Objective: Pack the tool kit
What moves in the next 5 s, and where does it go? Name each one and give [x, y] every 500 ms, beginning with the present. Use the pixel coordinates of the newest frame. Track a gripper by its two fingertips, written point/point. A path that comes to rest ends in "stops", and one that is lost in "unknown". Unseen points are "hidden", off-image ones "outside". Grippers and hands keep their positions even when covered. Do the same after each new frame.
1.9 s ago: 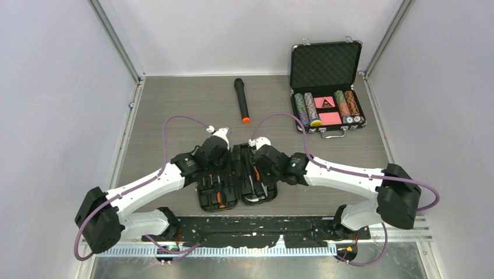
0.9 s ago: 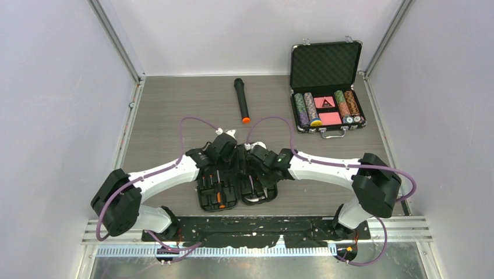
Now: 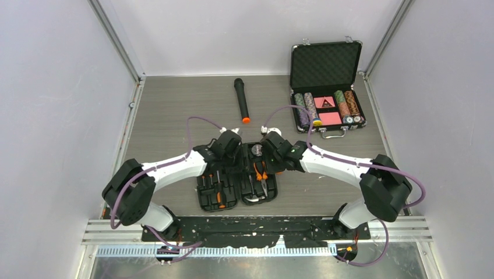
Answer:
robot's left gripper: [246, 170]/[253, 168] [219, 171]/[228, 169] [213, 183]/[223, 180] [213, 183]/[223, 180] [213, 183]/[223, 180] [214, 183]/[223, 180] [216, 179]/[226, 176] [247, 161]/[248, 161] [255, 171]/[255, 171] [235, 153]/[247, 149] [186, 183]/[204, 173]
robot's right gripper: [266, 170]/[270, 169] [253, 171]/[257, 169] [255, 172]/[257, 171] [256, 173]/[257, 171] [255, 172]/[257, 171] [254, 172]/[256, 170] [250, 164]/[258, 159] [264, 168]/[266, 167] [264, 172]/[265, 171] [262, 159]/[272, 157] [265, 160]/[277, 159]

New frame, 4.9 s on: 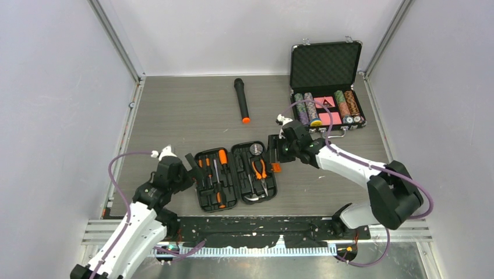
black tool case with orange latch: [236, 176] [235, 176] [239, 171] [234, 176] [232, 178] [232, 178] [237, 175] [244, 170] [247, 169] [244, 170] [234, 171]
robot's left gripper: [186, 182]/[205, 172] [197, 183]/[211, 175] [204, 176]/[213, 170] [247, 152]/[258, 148] [222, 149]/[237, 144] [191, 191]/[201, 184] [197, 182]/[202, 179] [231, 153]/[234, 153] [252, 155]/[256, 154] [245, 154]/[252, 154] [230, 166]/[236, 166]
robot's right gripper: [266, 159]/[277, 158] [262, 164]/[272, 164] [261, 159]/[270, 160] [257, 160]/[265, 161] [266, 158]/[276, 159] [262, 163]/[269, 163] [261, 162]/[266, 163] [261, 161]/[266, 162] [262, 163]/[268, 164] [273, 158]/[280, 158] [252, 193]/[258, 192]

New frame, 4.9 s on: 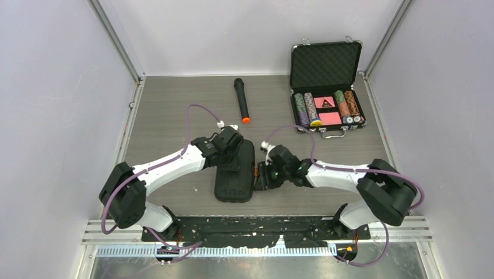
robot's right gripper: [255, 189]/[261, 187] [259, 170]/[269, 167] [252, 170]/[258, 167] [250, 170]/[254, 168] [251, 170]/[254, 169] [256, 175]/[262, 164] [260, 184]/[266, 169] [254, 180]/[259, 164] [254, 178]/[255, 171] [256, 176]/[258, 168] [251, 169]/[251, 167]

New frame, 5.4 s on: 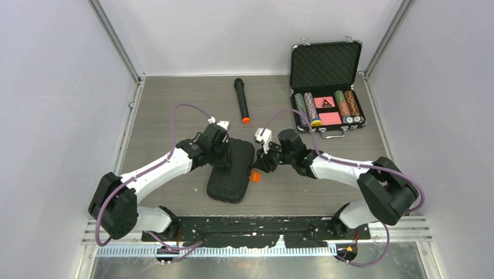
robot's left gripper: [225, 161]/[230, 162] [222, 166]/[228, 167] [223, 167]/[229, 168] [224, 164]/[231, 165] [224, 164]/[231, 165] [225, 164]/[231, 165] [226, 164]/[233, 166] [233, 168]/[253, 175] [233, 167]/[252, 176] [234, 166]/[246, 171] [236, 167]/[246, 170]
robot's right gripper: [254, 165]/[256, 161] [251, 176]/[255, 168] [248, 176]/[251, 168] [252, 175]/[253, 171] [251, 173]/[254, 170] [246, 167]/[250, 166] [249, 166]/[250, 166] [246, 167]/[246, 167] [245, 167]/[246, 167] [245, 167]/[246, 167] [250, 158]/[255, 159]

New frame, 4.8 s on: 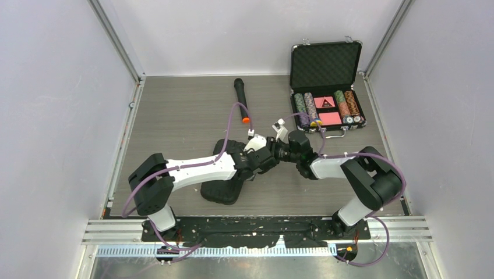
robot's left gripper: [236, 167]/[246, 170] [236, 166]/[245, 169] [234, 165]/[242, 167] [234, 164]/[242, 167] [227, 163]/[241, 167] [211, 164]/[229, 167] [200, 165]/[217, 167] [202, 166]/[219, 169] [210, 170]/[226, 174] [217, 171]/[233, 175] [217, 173]/[234, 181]
robot's right gripper: [249, 159]/[253, 160] [250, 165]/[258, 166] [244, 161]/[248, 165] [245, 167]/[249, 171] [246, 169]/[253, 171] [248, 183]/[261, 173] [242, 189]/[253, 172] [243, 185]/[248, 175] [248, 186]/[252, 178] [245, 184]/[249, 176] [239, 182]/[244, 174]

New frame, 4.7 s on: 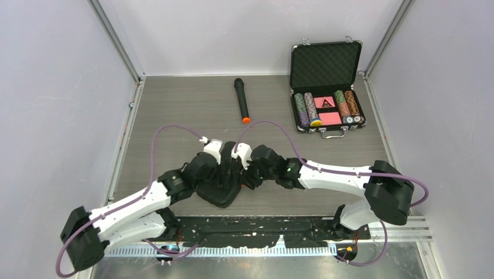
black tool case with orange latch: [225, 174] [222, 173] [218, 170] [216, 168] [216, 167] [215, 166] [215, 166] [217, 166] [218, 167] stops
robot's left gripper: [215, 171]/[233, 176] [220, 173]/[237, 186] [216, 169]/[238, 181] [216, 177]/[240, 182] [233, 191]/[239, 192] [251, 189]/[255, 193] [256, 186]/[259, 189] [244, 185]/[250, 193] [212, 173]/[223, 178] [198, 174]/[209, 175] [202, 171]/[213, 172]
robot's right gripper: [241, 181]/[246, 174] [238, 180]/[242, 173] [235, 179]/[240, 172] [235, 179]/[240, 173] [233, 179]/[238, 173] [233, 178]/[238, 173] [235, 175]/[235, 174] [239, 170]/[242, 166] [246, 176]/[251, 171] [236, 182]/[239, 177] [235, 184]/[238, 180]

